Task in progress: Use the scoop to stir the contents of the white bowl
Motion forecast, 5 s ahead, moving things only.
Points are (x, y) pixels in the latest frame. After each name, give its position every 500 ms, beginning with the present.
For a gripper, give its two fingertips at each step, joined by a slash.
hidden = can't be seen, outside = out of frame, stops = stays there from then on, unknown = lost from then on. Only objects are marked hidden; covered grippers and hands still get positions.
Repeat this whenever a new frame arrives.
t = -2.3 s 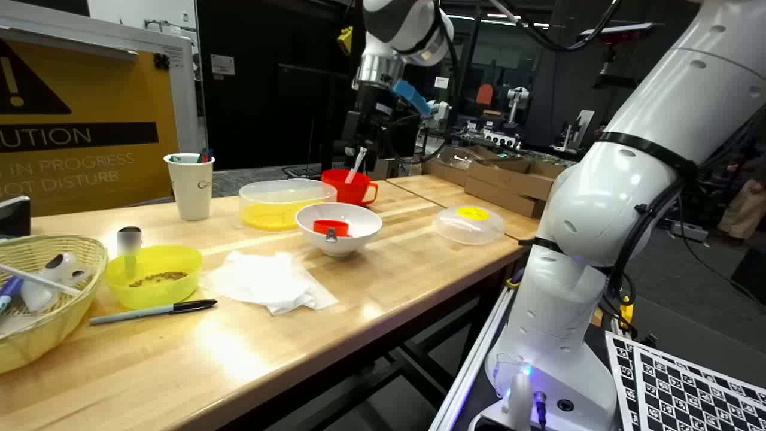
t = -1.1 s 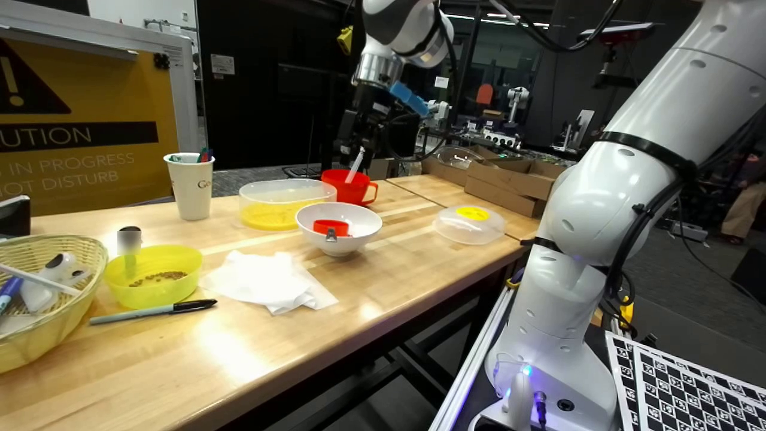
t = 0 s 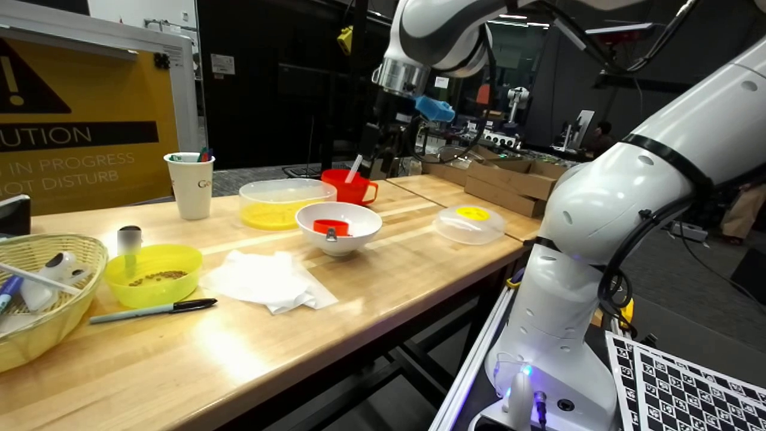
gripper: (383, 173)/(365, 179) (390, 191)/(373, 201) (386, 176)/(369, 188) (374, 180)/(355, 195) (372, 193)/(356, 212) (368, 182)/(365, 205) (360, 182)/(373, 205) (360, 195)/(390, 213) (355, 201)/(397, 215) (350, 204)/(395, 216) (344, 210)/(392, 220)

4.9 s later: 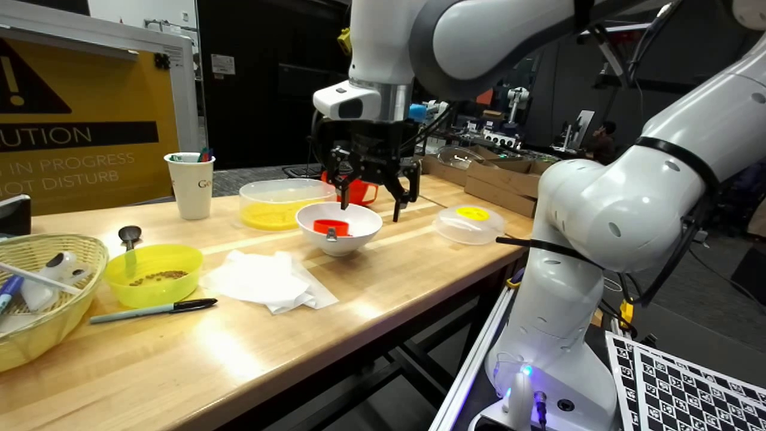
gripper: (346, 208)/(393, 219) (335, 212)/(385, 223) (318, 209)/(367, 222) (314, 219)/(361, 230) (311, 221)/(356, 231) (309, 215)/(352, 224) (308, 216)/(350, 225) (308, 218)/(349, 227) (308, 218)/(348, 227) (316, 225)/(341, 231) (323, 224)/(330, 226)

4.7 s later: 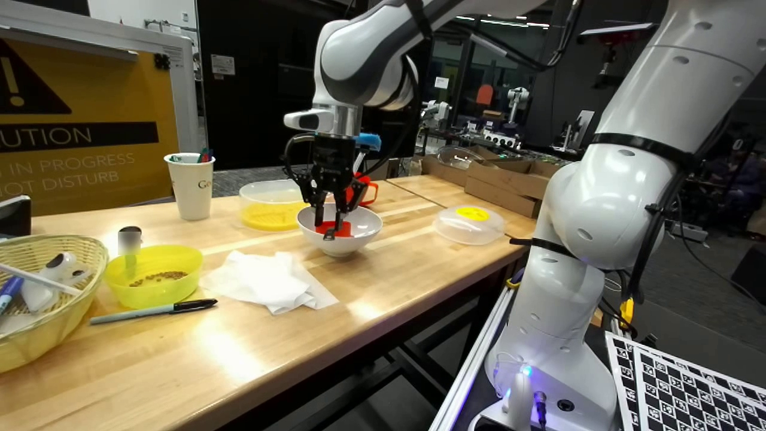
gripper: (319, 225)/(337, 229) (324, 222)/(327, 223) (327, 225)/(328, 225) (323, 221)/(336, 224) (315, 215)/(347, 222) (317, 212)/(351, 220) (318, 212)/(339, 224) (316, 208)/(326, 220) (322, 209)/(333, 222) (321, 206)/(335, 220) (314, 208)/(330, 225)

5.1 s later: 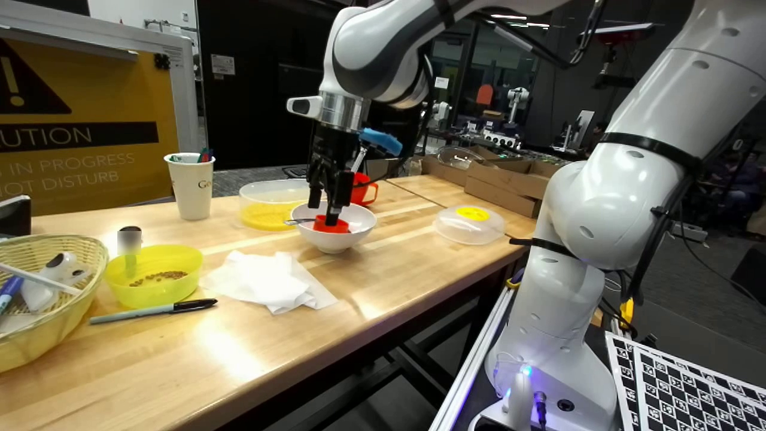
gripper: (313, 208)/(330, 225) (310, 208)/(327, 225) (311, 210)/(329, 227) (310, 215)/(329, 231) (309, 215)/(328, 231) (311, 223)/(322, 233) (314, 228)/(317, 231) (312, 226)/(315, 229) (309, 223)/(311, 225) (309, 219)/(310, 220) (311, 214)/(312, 215)

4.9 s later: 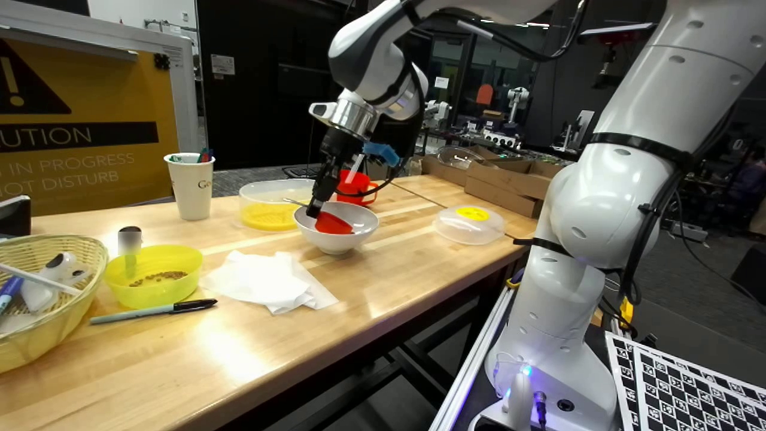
gripper: (310, 215)/(311, 217) (316, 211)/(316, 213) (320, 210)/(320, 211) (326, 211)/(326, 212) (321, 221)/(322, 223) (310, 223)/(310, 225) (303, 209)/(303, 211) (315, 212)/(314, 213) (324, 214)/(323, 216) (325, 219)/(325, 220) (317, 229)/(316, 231)

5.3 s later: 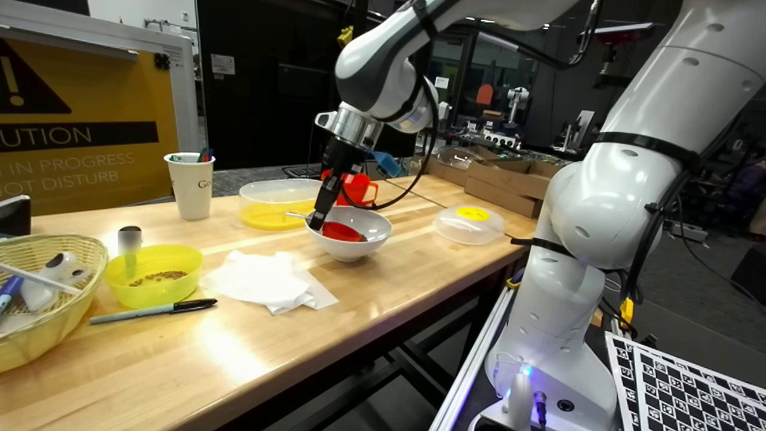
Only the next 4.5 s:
red scoop with metal handle: (335, 230) (332, 222) (339, 220) (344, 221) (342, 219) (336, 211) (338, 211) (343, 214) (345, 219) (343, 221)
gripper: (315, 227)/(314, 229) (314, 215)/(312, 216) (325, 214)/(323, 215) (332, 217)/(330, 219) (323, 213)/(321, 215) (318, 202)/(316, 203) (323, 200)/(321, 201) (330, 204)/(327, 205) (332, 214)/(329, 215) (328, 216)/(326, 218)

